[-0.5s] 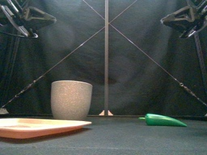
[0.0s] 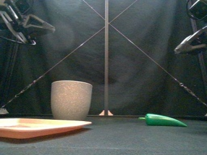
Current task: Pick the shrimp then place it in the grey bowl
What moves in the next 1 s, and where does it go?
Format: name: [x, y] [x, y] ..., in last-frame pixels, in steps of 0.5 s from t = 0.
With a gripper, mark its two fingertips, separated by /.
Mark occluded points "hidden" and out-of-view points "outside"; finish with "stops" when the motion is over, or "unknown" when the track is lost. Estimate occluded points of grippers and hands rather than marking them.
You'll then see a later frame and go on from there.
right gripper: [175, 50]/[176, 53] [188, 53]/[192, 55] [190, 71]/[195, 72]

